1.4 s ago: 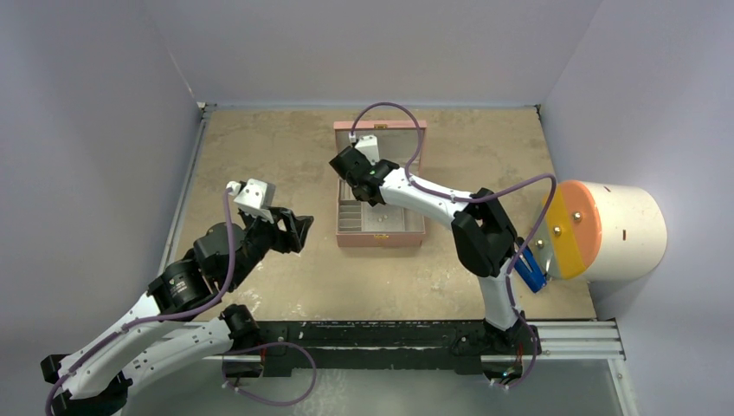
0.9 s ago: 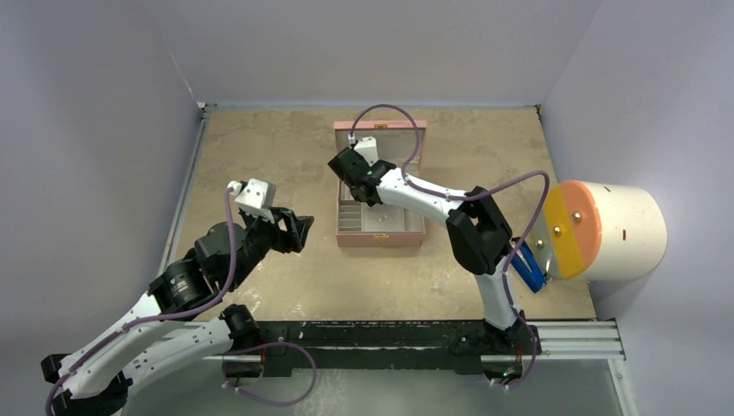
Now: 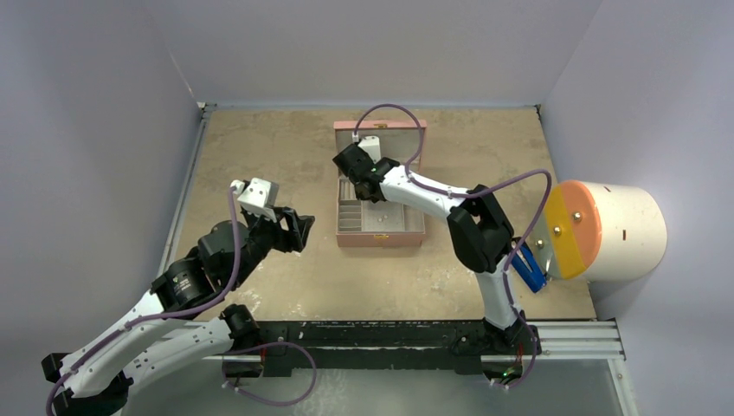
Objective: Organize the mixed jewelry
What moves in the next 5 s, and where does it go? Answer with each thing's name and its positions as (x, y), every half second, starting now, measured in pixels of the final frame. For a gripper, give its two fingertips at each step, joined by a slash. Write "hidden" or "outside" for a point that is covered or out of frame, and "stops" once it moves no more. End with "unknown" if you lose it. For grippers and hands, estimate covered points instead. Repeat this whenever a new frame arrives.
pink jewelry box: (381, 184) (381, 184) (381, 184) (381, 184) (381, 184) (381, 184) (380, 188) (380, 202) (381, 209) stops
robot's left gripper: (288, 208)/(313, 216) (290, 208)/(315, 216) (290, 207)/(314, 215) (288, 206)/(314, 213) (288, 206)/(313, 213) (287, 206)/(313, 212) (287, 205)/(312, 212) (286, 205)/(312, 212) (306, 207)/(331, 214) (353, 217)/(355, 217) (363, 216)/(364, 216)
robot's right gripper: (373, 191)/(373, 191) (374, 180)/(382, 179) (412, 168)/(423, 168) (450, 165)/(457, 166) (445, 160)/(445, 160) (422, 149)/(422, 149) (412, 144)/(412, 144) (410, 158)/(410, 158) (409, 172)/(409, 172) (400, 202)/(400, 202) (391, 216)/(391, 216)

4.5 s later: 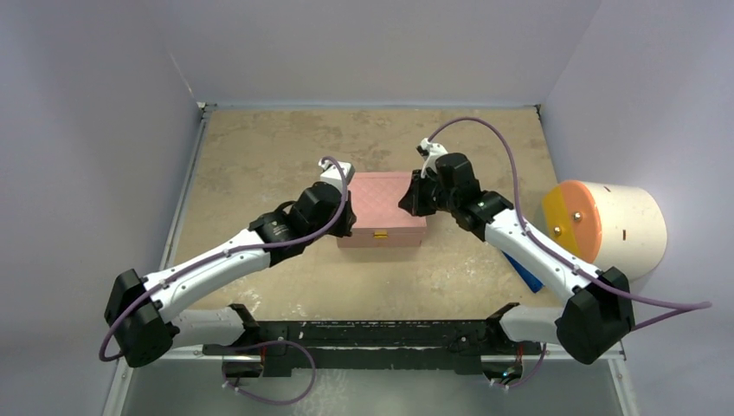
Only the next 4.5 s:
robot's left gripper: (354, 217)/(355, 217) (363, 216)/(364, 216) (366, 219)/(367, 219) (365, 221)/(366, 221) (364, 221)/(365, 221) (363, 223)/(364, 223) (348, 220)/(355, 221) (316, 185)/(347, 187) (272, 177)/(304, 173) (255, 197)/(287, 194)
robot's right gripper: (400, 203)/(400, 203) (391, 217)/(391, 217) (388, 220)/(388, 220) (386, 218)/(386, 218) (379, 213)/(379, 213) (382, 219)/(382, 219) (391, 219)/(396, 218) (414, 193)/(447, 193) (452, 190)/(486, 197) (460, 200)/(493, 201)

